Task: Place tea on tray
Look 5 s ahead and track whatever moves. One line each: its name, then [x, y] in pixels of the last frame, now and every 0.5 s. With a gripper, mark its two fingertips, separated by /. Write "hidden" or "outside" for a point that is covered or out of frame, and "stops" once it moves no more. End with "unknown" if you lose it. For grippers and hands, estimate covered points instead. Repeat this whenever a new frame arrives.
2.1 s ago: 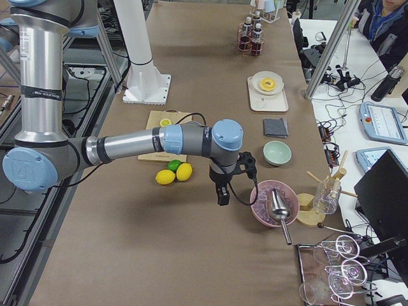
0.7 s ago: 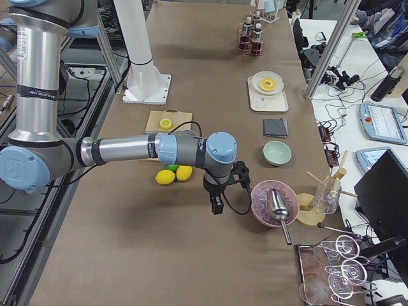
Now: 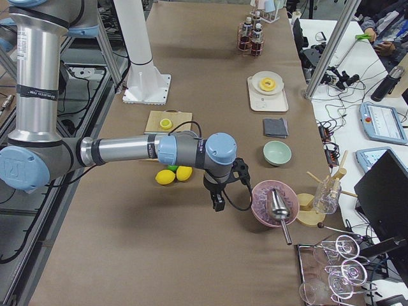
robot's left gripper: outside outside outside outside/[218, 1] [219, 1]/[216, 4] [220, 0]/[216, 4] outside/[217, 3] outside/[223, 2] [233, 6]/[232, 10] [244, 16]/[242, 21] [248, 19]/[246, 24]

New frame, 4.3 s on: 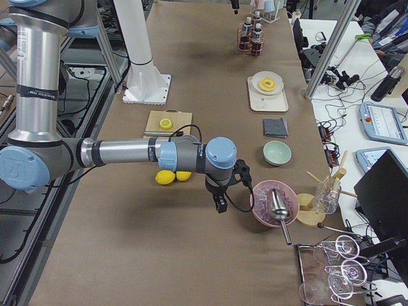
tea bottle with white cap: [245, 35] [245, 35] [245, 35] [245, 35] [245, 35] [245, 26] [244, 16] [241, 17] [231, 36] [225, 59] [221, 75]
robot's left gripper: [239, 13]/[238, 18] [247, 19]/[245, 24] [249, 21]/[248, 25] [250, 22]/[249, 26] [250, 24]/[250, 26] [249, 17]/[249, 19] outside/[249, 2] [243, 4]/[243, 6] [236, 27]/[236, 30] [225, 54]/[225, 57] [225, 64]/[226, 68]

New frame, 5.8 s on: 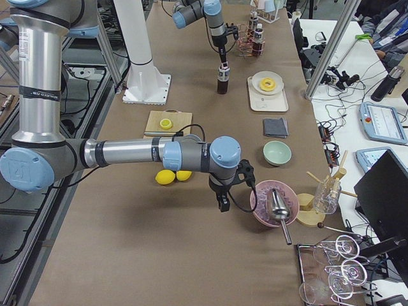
tea bottle with white cap: [223, 79] [223, 79] [223, 79] [223, 79] [223, 79] [224, 78] [227, 76] [243, 79] [264, 86] [270, 91] [271, 93]
robot's left gripper: [226, 59]/[226, 66] [231, 41]/[230, 49] [236, 26]/[233, 34] [239, 19]/[235, 27] [237, 19]/[232, 25] stops
robot's right gripper: [220, 174]/[225, 196] [230, 120]/[232, 137] [226, 79]/[225, 94] [218, 55]/[216, 67] [221, 55]/[219, 65] [225, 60]/[224, 69] [226, 62]/[226, 66] [243, 61]/[243, 65] [271, 72]/[272, 75] [275, 76]/[276, 80] [275, 77]/[276, 82]

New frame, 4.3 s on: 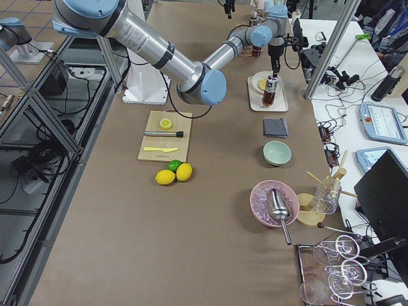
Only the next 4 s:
robot's left gripper: [235, 16]/[231, 22] [235, 16]/[231, 22] [235, 16]/[231, 22] [228, 9]/[225, 14] [223, 0]/[219, 5] [224, 1]/[221, 6] [223, 2]/[221, 7] outside/[223, 3] outside/[225, 4]
robot's right gripper: [275, 75]/[276, 79] [275, 78]/[276, 81] [275, 72]/[278, 81] [268, 78]/[270, 90] [251, 106]/[254, 121] [235, 154]/[242, 172] [228, 180]/[235, 200] [225, 182]/[232, 202] [226, 185]/[233, 206]

